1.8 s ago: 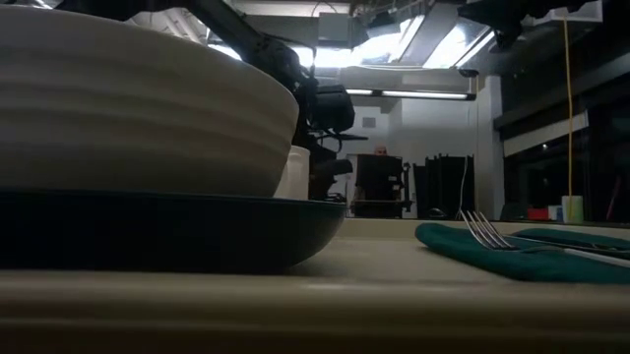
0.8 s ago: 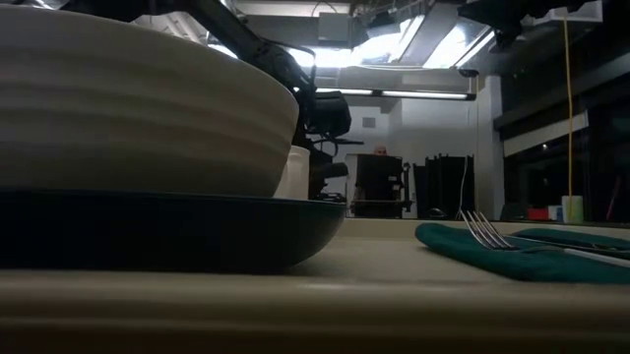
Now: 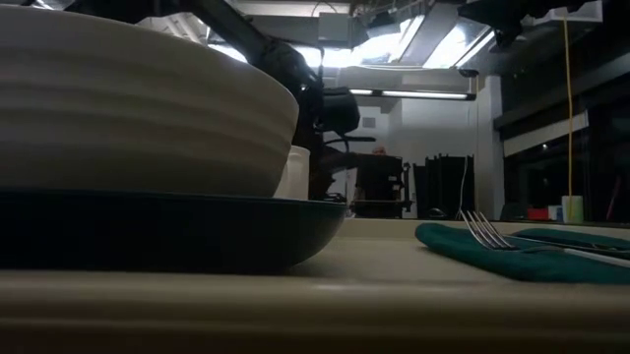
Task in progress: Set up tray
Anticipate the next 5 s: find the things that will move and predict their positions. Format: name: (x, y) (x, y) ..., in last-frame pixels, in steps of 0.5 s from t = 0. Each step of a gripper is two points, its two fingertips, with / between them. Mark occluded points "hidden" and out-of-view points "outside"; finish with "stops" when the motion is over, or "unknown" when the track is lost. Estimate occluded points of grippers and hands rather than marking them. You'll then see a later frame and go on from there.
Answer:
spoon with orange handle: hidden (330, 167) (333, 113) (362, 54) hidden hidden (571, 111) (549, 137) (535, 185) (540, 222) (526, 230)
left gripper: (312, 210)/(317, 209) (338, 174)/(344, 173) (349, 116)/(355, 115) (372, 64)/(380, 61) outside outside (544, 118)/(553, 112) (510, 144)/(521, 139) (492, 191)/(505, 186) (503, 224)/(517, 218) (477, 227)/(491, 221)
right gripper: (457, 13)/(463, 7) (458, 19)/(466, 3) (465, 39)/(472, 15) (472, 47)/(483, 24) (475, 49)/(485, 24) (478, 48)/(488, 22) (480, 40)/(490, 15) (486, 28)/(497, 6) (501, 23)/(511, 7) (514, 26)/(525, 15) (516, 26)/(527, 15)

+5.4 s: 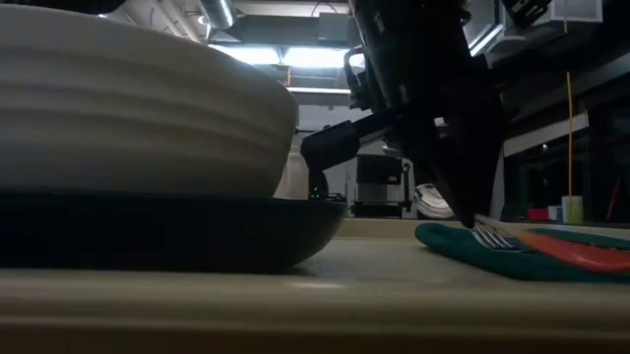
spoon with orange handle: (522, 234) (522, 236) (526, 239) (527, 237) (528, 237) (528, 238) (529, 239) (531, 236) (534, 236) (534, 255) (534, 254)
left gripper: (470, 229)/(484, 222) (472, 234)/(488, 227) (487, 242)/(502, 234) (489, 239)/(504, 231) (490, 240)/(504, 232) (490, 242)/(505, 233) (494, 244)/(509, 235) (500, 243)/(515, 234) (505, 241)/(523, 232) (498, 251)/(522, 245) outside

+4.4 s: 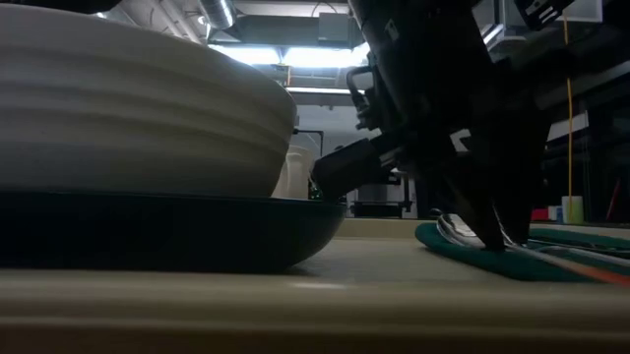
white ribbed bowl: (130, 112) (126, 112) (121, 113) stops
left gripper: (498, 251)/(522, 245) outside outside outside outside (130, 14)/(138, 10) (103, 35)/(114, 29) (81, 41)/(93, 37) (67, 45)/(79, 41) stops
right gripper: (529, 29)/(539, 17) (525, 26)/(536, 15) (521, 23)/(533, 13) (518, 21)/(530, 12) outside (479, 19)/(488, 2) (465, 19)/(471, 0) (467, 16)/(472, 0) (475, 12)/(483, 5) (485, 60)/(493, 51) (481, 93)/(488, 77)

